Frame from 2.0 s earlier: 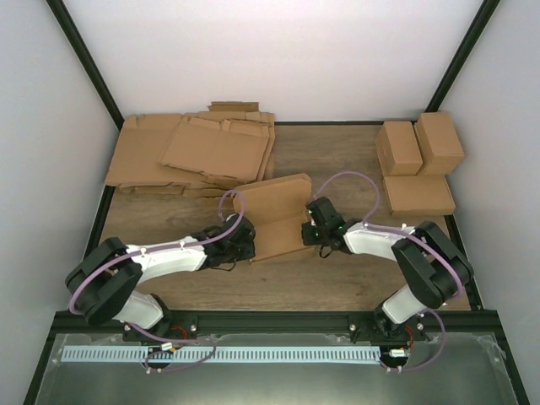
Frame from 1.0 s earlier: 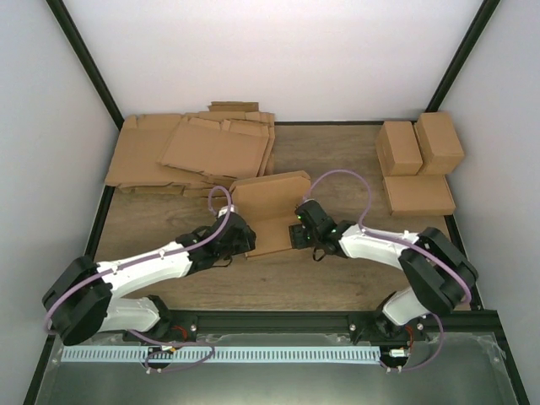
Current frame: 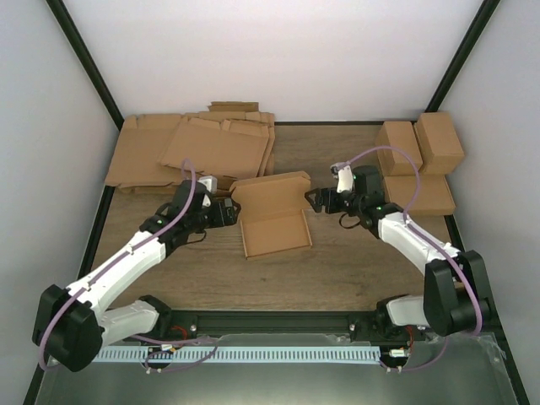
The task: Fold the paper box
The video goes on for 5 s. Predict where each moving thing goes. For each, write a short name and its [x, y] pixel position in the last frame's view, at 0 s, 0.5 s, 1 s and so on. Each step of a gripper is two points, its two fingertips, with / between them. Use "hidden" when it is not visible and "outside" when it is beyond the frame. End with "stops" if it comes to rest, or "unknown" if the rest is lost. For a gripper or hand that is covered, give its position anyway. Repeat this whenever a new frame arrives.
brown cardboard box: [273, 214] [273, 214] [273, 214] [271, 216] [272, 221] [271, 229] [265, 232] [263, 223] [263, 222] [263, 222] [258, 217]
robot's left gripper: [215, 209]/[240, 206] [226, 200]/[240, 199] [231, 199]/[235, 198] [233, 200]/[237, 199] [238, 209]/[242, 209] [242, 219]/[245, 219] [240, 230]/[246, 229] [207, 217]/[226, 212] [216, 206]/[234, 205] [223, 202]/[232, 202] [227, 203]/[230, 203]
robot's right gripper: [306, 195]/[327, 192] [306, 184]/[320, 180] [302, 179]/[310, 177] [296, 187]/[303, 185] [300, 197]/[304, 196] [302, 207]/[305, 207] [295, 216]/[301, 215] [293, 207]/[305, 205] [297, 203]/[316, 200] [294, 199]/[305, 197] [297, 198]/[298, 198]

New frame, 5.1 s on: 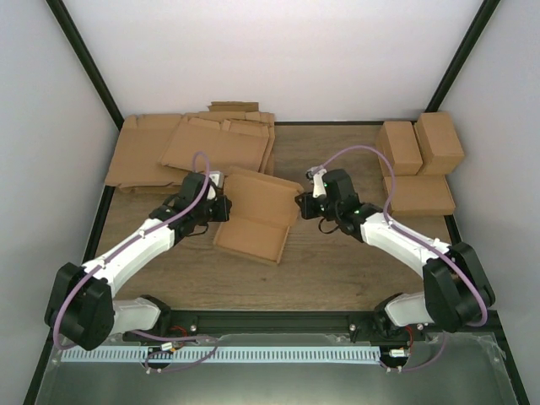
brown cardboard box: [257, 216] [256, 216] [256, 216] [256, 216] [256, 216] [258, 214] [265, 220] [271, 225] [274, 228] [277, 229] [281, 227]
robot's left gripper: [228, 203]/[230, 203] [212, 202]/[235, 201] [206, 197]/[229, 196] [213, 190]/[227, 190] [216, 190]/[224, 190] [225, 190]/[225, 190] [233, 197]/[234, 197] [236, 209]/[236, 209] [240, 209]/[240, 209] [245, 212]/[246, 212] [248, 218]/[249, 217]
robot's right gripper: [296, 199]/[297, 199] [293, 198]/[294, 198] [296, 195]/[297, 194] [294, 196]/[297, 195] [291, 196]/[298, 193] [293, 195]/[293, 195] [299, 191]/[299, 191] [301, 204]/[301, 204] [304, 206]/[304, 206] [309, 210]/[309, 210] [312, 215]/[312, 215]

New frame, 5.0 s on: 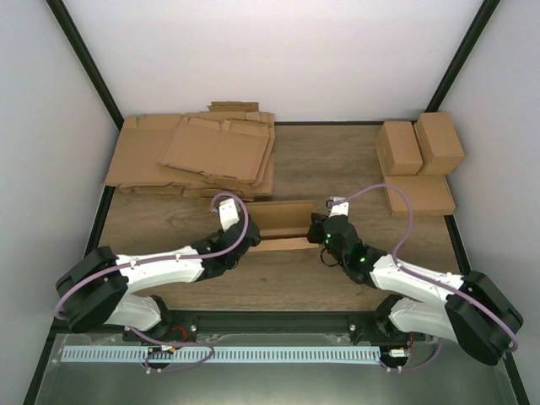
brown cardboard box: [281, 227] [281, 238] [275, 248] [276, 251] [277, 254] [275, 253] [277, 251] [281, 249] stops
robot's left gripper: [248, 218]/[250, 218] [231, 226]/[261, 224] [266, 208]/[283, 222] [273, 222]/[274, 223] [276, 224]/[276, 225] [275, 223]/[276, 224] [277, 224]/[277, 224] [286, 232]/[287, 233] [286, 231]/[294, 237] [280, 244]/[302, 257] [266, 225]/[294, 232]
robot's right gripper: [312, 215]/[312, 215] [309, 221]/[309, 221] [301, 225]/[302, 224] [298, 225]/[301, 224] [295, 230]/[308, 225] [296, 232]/[320, 229] [292, 259]/[310, 262] [283, 255]/[295, 257] [285, 252]/[296, 252] [291, 264]/[305, 265] [300, 252]/[321, 255]

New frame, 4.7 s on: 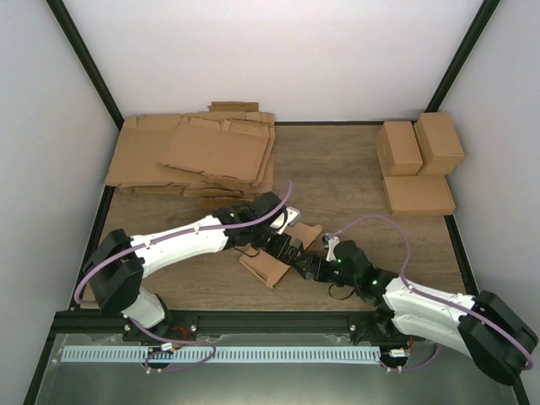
brown cardboard box: [279, 253] [283, 249] [285, 246] [281, 247] [278, 247] [278, 247] [279, 250] [279, 253] [277, 251] [276, 247] [275, 242]
robot's left gripper: [280, 242]/[303, 255] [250, 238]/[278, 237] [252, 276]/[274, 262] [267, 282]/[277, 269] [271, 277]/[278, 266] [263, 274]/[270, 264] [266, 275]/[270, 269] [263, 280]/[266, 274] [261, 280]/[264, 276] [248, 261]/[251, 258] [240, 239]/[247, 234]
robot's right gripper: [292, 262]/[309, 264] [307, 243]/[330, 247] [318, 207]/[345, 210] [296, 210]/[311, 209] [293, 214]/[303, 213] [289, 200]/[302, 197] [285, 215]/[289, 214] [290, 225]/[293, 225] [291, 226]/[292, 226] [296, 225]/[298, 225] [300, 234]/[305, 235]

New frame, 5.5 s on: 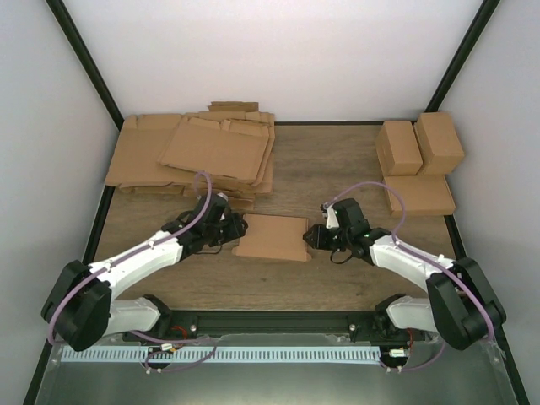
robot's left gripper: [234, 230]/[247, 225] [240, 239]/[249, 236] [242, 239]/[250, 237] [243, 240]/[251, 237] [241, 242]/[249, 239] [235, 237]/[247, 233] [238, 245]/[248, 241] [241, 248]/[244, 247] [237, 243]/[243, 241] [231, 243]/[241, 241] [234, 248]/[247, 244]
robot's right gripper: [303, 237]/[310, 238] [299, 246]/[305, 247] [296, 251]/[304, 255] [300, 250]/[304, 255] [300, 236]/[303, 239] [298, 226]/[306, 228] [297, 238]/[303, 241] [299, 244]/[302, 245] [299, 241]/[305, 242] [300, 235]/[309, 235] [301, 237]/[313, 239]

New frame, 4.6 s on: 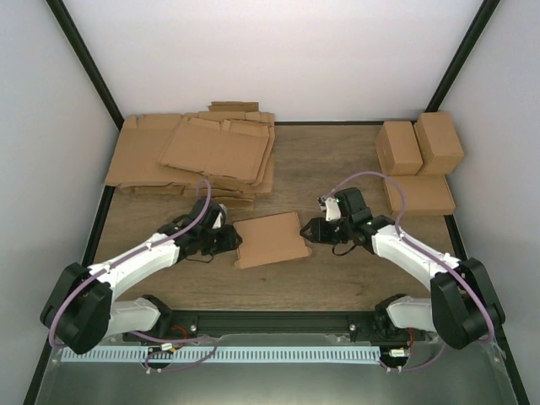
robot's left gripper: [230, 243]/[241, 240] [235, 248]/[247, 245] [240, 248]/[245, 247] [232, 242]/[248, 239] [231, 243]/[255, 240] [233, 253]/[249, 249] [243, 252]/[254, 249] [235, 244]/[255, 240] [238, 246]/[250, 244] [245, 231]/[257, 230] [230, 231]/[250, 230]
robot's right gripper: [301, 232]/[310, 233] [301, 239]/[311, 240] [301, 247]/[306, 248] [303, 240]/[316, 241] [303, 236]/[318, 236] [302, 239]/[316, 241] [296, 263]/[308, 265] [303, 255]/[322, 259] [296, 242]/[312, 245] [296, 258]/[310, 262] [302, 236]/[321, 239]

